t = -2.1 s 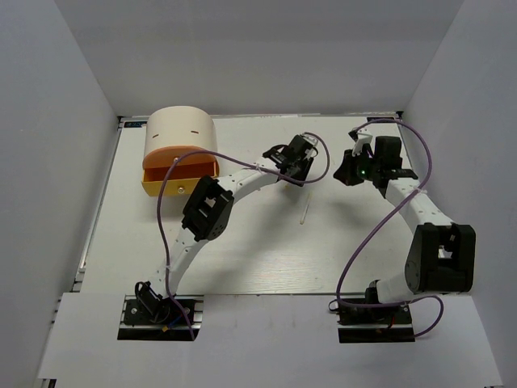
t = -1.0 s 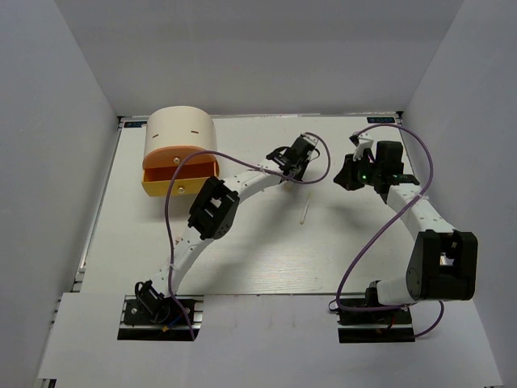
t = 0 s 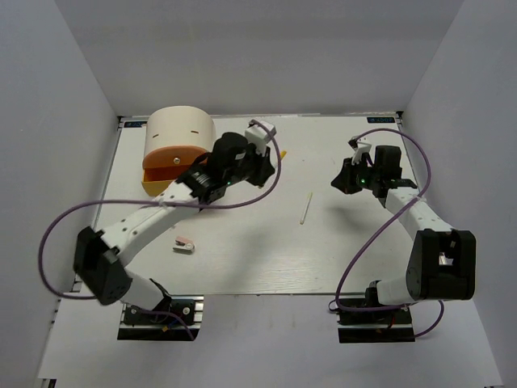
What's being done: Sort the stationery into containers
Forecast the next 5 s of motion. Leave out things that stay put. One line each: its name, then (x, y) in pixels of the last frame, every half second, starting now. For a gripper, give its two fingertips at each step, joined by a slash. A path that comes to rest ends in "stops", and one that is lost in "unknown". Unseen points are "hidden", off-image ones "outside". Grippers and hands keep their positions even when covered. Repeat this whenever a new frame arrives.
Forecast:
robot's left gripper: (272, 168)/(274, 169) (220, 167)/(222, 169) (199, 163)/(201, 165) (195, 159)/(196, 161) (196, 165)/(197, 167) (192, 164)/(193, 166) (190, 161)/(196, 169) (186, 146)/(201, 166) (192, 158)/(217, 163) (184, 214)/(198, 202) (177, 220)/(191, 203)
robot's right gripper: (332, 183)/(333, 183) (331, 184)/(331, 184) (331, 184)/(331, 184) (330, 184)/(331, 184) (331, 184)/(331, 184) (331, 184)/(331, 184) (331, 184)/(331, 184) (325, 187)/(329, 185) (319, 206)/(315, 189) (312, 216)/(304, 205) (313, 216)/(305, 208)

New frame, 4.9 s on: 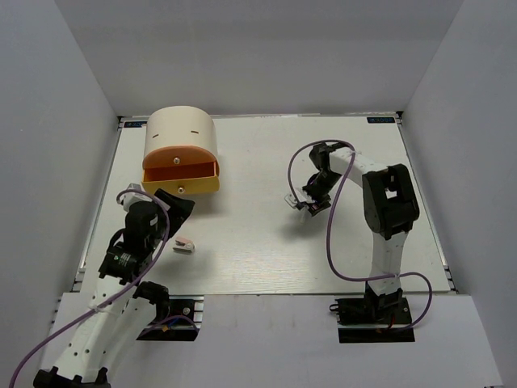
white pen with pale yellow tip: (306, 208) (306, 208) (254, 178) (196, 155) (187, 161) (189, 171) hidden hidden hidden hidden hidden
robot's left gripper: (177, 219)/(191, 202) (176, 222)/(187, 205) (178, 225)/(187, 207) (178, 225)/(187, 207) (177, 225)/(185, 207) (177, 224)/(186, 206) (182, 209)/(197, 196) (185, 198)/(198, 192) (183, 192)/(197, 185) (182, 186)/(196, 178) (182, 183)/(195, 175)
robot's right gripper: (312, 217)/(304, 208) (310, 212)/(309, 212) (255, 171)/(255, 171) (192, 151)/(192, 151) (184, 163)/(184, 162) (190, 170)/(189, 162) (209, 150)/(209, 150) (271, 159)/(271, 159) (287, 166)/(287, 166) (292, 168)/(292, 168) (296, 170)/(296, 170)

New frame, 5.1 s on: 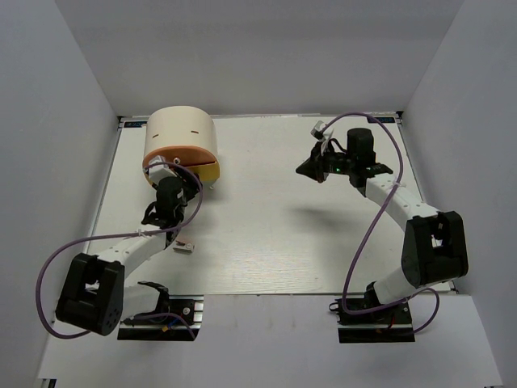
grey-green drawer: (185, 183) (185, 183) (186, 182) (186, 182) (186, 182) (186, 182) (186, 182) (186, 182) (186, 182) (185, 185) (180, 194)
robot's left gripper: (182, 183)/(195, 174) (183, 181)/(195, 173) (179, 186)/(194, 175) (182, 205)/(183, 203) (189, 214)/(189, 205) (189, 192)/(188, 183) (189, 188)/(189, 180) (188, 193)/(188, 185) (188, 190)/(188, 183) (186, 189)/(187, 185) (181, 206)/(181, 202)
robot's right gripper: (296, 170)/(296, 170) (298, 169)/(298, 169) (297, 176)/(301, 170) (299, 180)/(299, 179) (301, 182)/(301, 181) (303, 181)/(303, 180) (304, 183)/(305, 182) (304, 184)/(305, 183) stops

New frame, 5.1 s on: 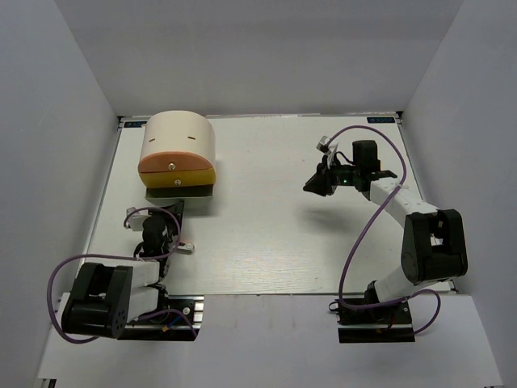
robot's left gripper: (180, 208)/(181, 202) (183, 204)/(190, 190) (180, 215)/(188, 202) (183, 209)/(184, 203) (182, 205)/(184, 196) (183, 198)/(186, 185) (185, 201)/(188, 189) (187, 192)/(187, 192) (186, 204)/(189, 198) (187, 223)/(188, 218) (181, 202)/(184, 192)
robot's right gripper: (303, 188)/(306, 184) (299, 198)/(307, 183) (298, 199)/(303, 184) (294, 204)/(299, 187) stops

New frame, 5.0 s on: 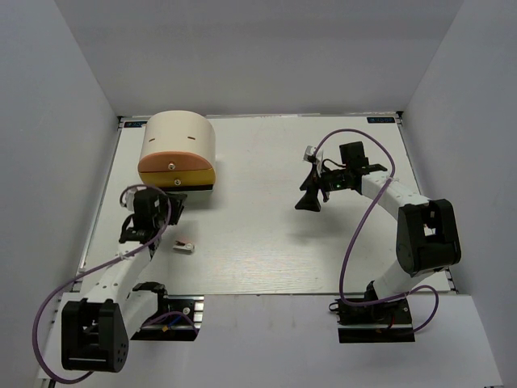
robot's left gripper: (182, 205)/(184, 196) (178, 206)/(182, 192) (179, 206)/(184, 190) (181, 205)/(185, 190) (181, 206)/(185, 192) (180, 209)/(184, 195) (175, 208)/(183, 187) (168, 205)/(183, 188) (139, 227)/(148, 211) (135, 237)/(145, 218) (134, 242)/(145, 222)
robot's right gripper: (295, 206)/(300, 189) (295, 206)/(300, 189) (295, 206)/(300, 189) (295, 208)/(300, 191) (295, 208)/(300, 191) (295, 208)/(300, 191) (296, 209)/(300, 192) (281, 227)/(278, 205) (230, 249)/(226, 236) (199, 251)/(198, 228) (186, 256)/(188, 236)

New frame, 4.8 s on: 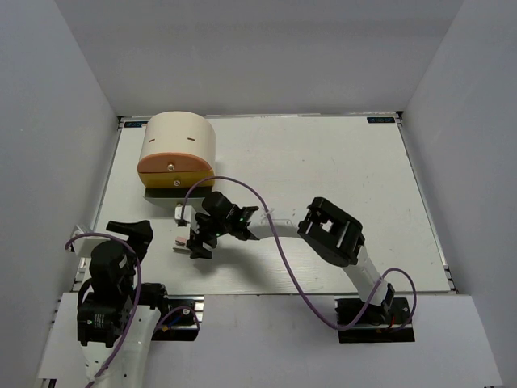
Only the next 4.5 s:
small pink stapler: (184, 246) (183, 244) (192, 215) (199, 195) (203, 187) (201, 182) (202, 188) stops
robot's left gripper: (134, 241)/(145, 221) (134, 243)/(145, 224) (140, 240)/(151, 223) (145, 238)/(155, 222) stops
robot's right gripper: (190, 256)/(191, 236) (186, 247)/(188, 239) (194, 232)/(194, 221) (208, 203)/(209, 194) (208, 191)/(209, 181) (207, 187)/(208, 178) (207, 193)/(207, 184) (206, 195)/(207, 183) (206, 196)/(206, 184) (207, 203)/(207, 199)

